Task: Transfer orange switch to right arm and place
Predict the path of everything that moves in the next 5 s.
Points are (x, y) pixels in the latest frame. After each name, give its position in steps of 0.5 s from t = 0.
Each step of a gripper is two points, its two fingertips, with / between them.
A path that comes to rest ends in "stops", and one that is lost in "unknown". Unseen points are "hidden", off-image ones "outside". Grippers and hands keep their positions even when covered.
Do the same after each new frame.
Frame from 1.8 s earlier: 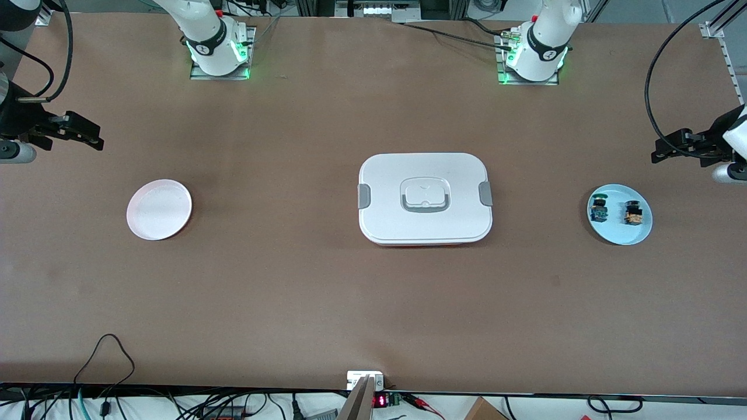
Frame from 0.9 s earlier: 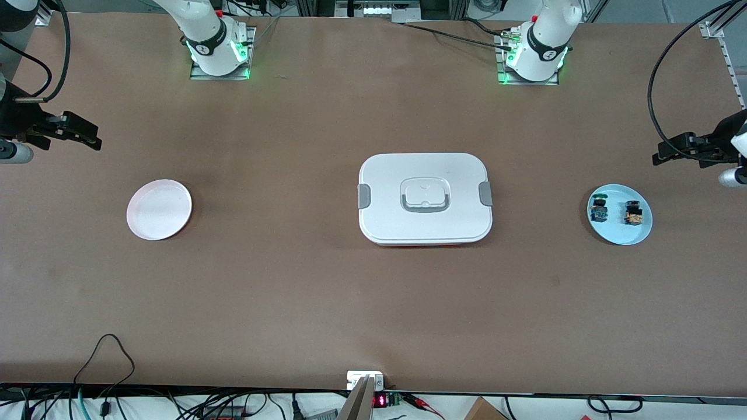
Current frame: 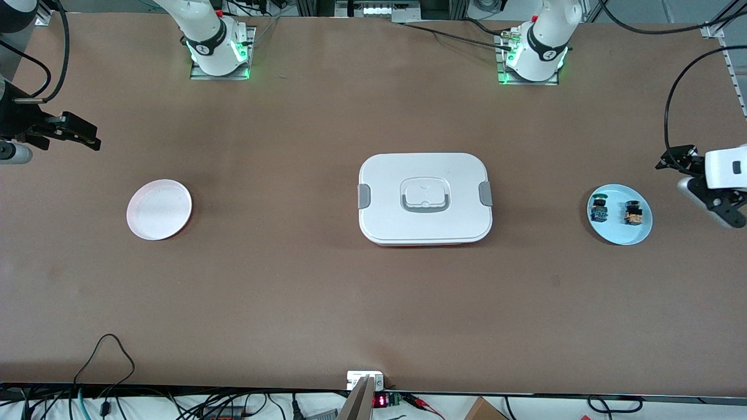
orange and black switch: (634, 212) (634, 212) (634, 212) (634, 212) (634, 212) (634, 212) (634, 212) (634, 212) (634, 212) (631, 209) (603, 199)
robot's left gripper: (660, 166)/(691, 191) (660, 188)/(672, 222) (641, 195)/(645, 226) (638, 201)/(641, 230) (634, 200)/(637, 229) (633, 201)/(637, 230) (632, 201)/(636, 229) (630, 206)/(632, 227) (631, 206)/(633, 228) (636, 204)/(638, 227) (601, 186)/(598, 212)

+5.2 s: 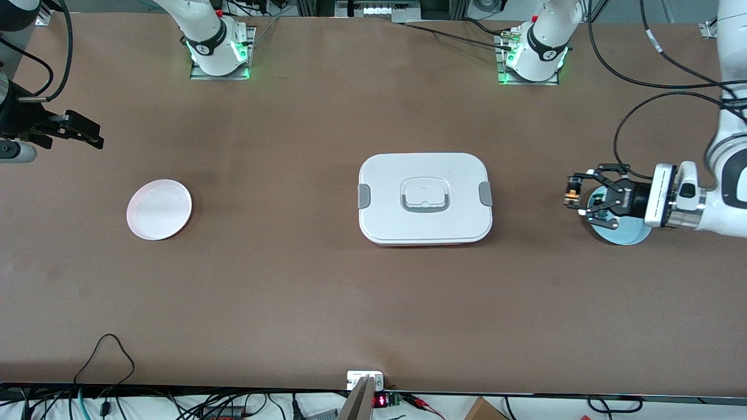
orange and black switch: (573, 191) (515, 180) (477, 155) (453, 113) (460, 120) stops
robot's left gripper: (571, 177)/(566, 204) (517, 162)/(507, 194) (479, 136)/(472, 176) (450, 90)/(443, 132) (458, 101)/(452, 142) (459, 100)/(452, 141) stops
robot's right gripper: (53, 145)/(99, 145) (53, 145)/(99, 145) (66, 143)/(110, 141) (136, 139)/(166, 130) (197, 142)/(213, 127) (257, 138)/(261, 122) (332, 135)/(331, 122) (393, 122)/(399, 108) (436, 120)/(448, 105) (444, 129)/(455, 116) (447, 131)/(456, 120)

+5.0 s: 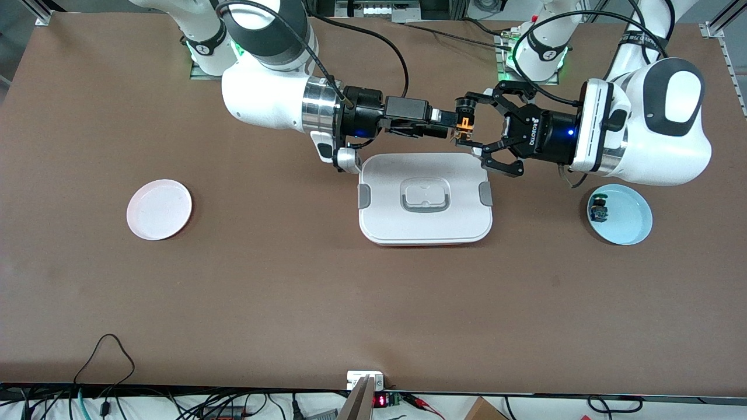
orange and black switch: (463, 120) (463, 120) (464, 121) (465, 123) (456, 125) (429, 130) (364, 139) (300, 146) (249, 151) (201, 156) hidden
robot's left gripper: (464, 99)/(457, 140) (465, 99)/(457, 140) (465, 100)/(458, 141) (466, 100)/(458, 141) (490, 99)/(482, 155) (570, 118)/(567, 169) (605, 132)/(600, 179) (599, 146)/(595, 191) (654, 171)/(675, 217) (668, 171)/(703, 211) (668, 175)/(719, 198)
robot's right gripper: (447, 131)/(457, 120) (459, 130)/(471, 118) (467, 129)/(474, 122) (469, 129)/(474, 123) (468, 133)/(474, 127) (451, 137)/(456, 129) (367, 147)/(371, 139) (296, 156)/(304, 150) (249, 157)/(261, 149) (194, 173)/(205, 162) (158, 189)/(166, 176)

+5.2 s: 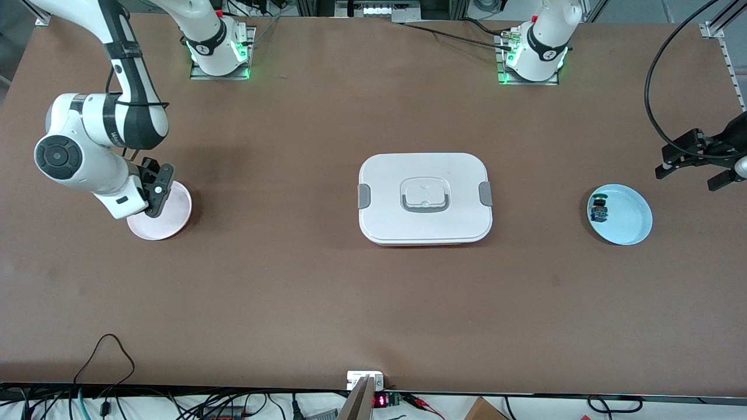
robot's left gripper: (659, 175)/(707, 187) (647, 173)/(696, 177) (647, 172)/(696, 177) (646, 174)/(694, 177) (672, 174)/(722, 176) (666, 177)/(716, 179) stops
robot's right gripper: (154, 199)/(159, 185) (141, 211)/(145, 197) (151, 212)/(154, 199) (156, 213)/(159, 200) (163, 216)/(167, 199) (154, 219)/(164, 190) (135, 217)/(152, 186) (120, 189)/(148, 164) (130, 158)/(164, 150) (108, 153)/(151, 150) (67, 154)/(110, 158)

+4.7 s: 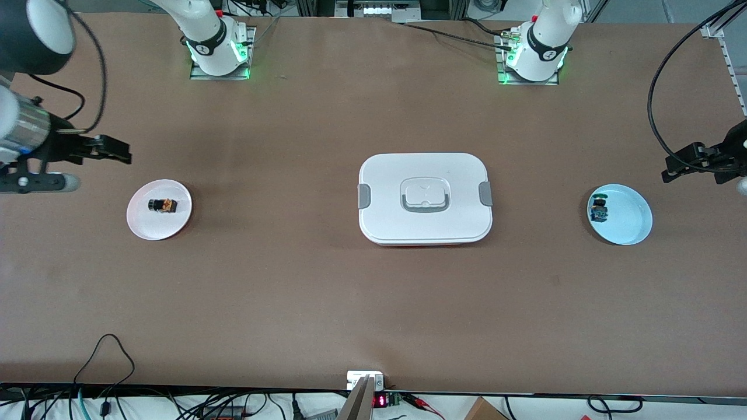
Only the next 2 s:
robot's right gripper: (84, 160)/(128, 159) (68, 159)/(111, 161) (69, 157)/(112, 157) (64, 151)/(107, 152) (57, 148)/(102, 148)

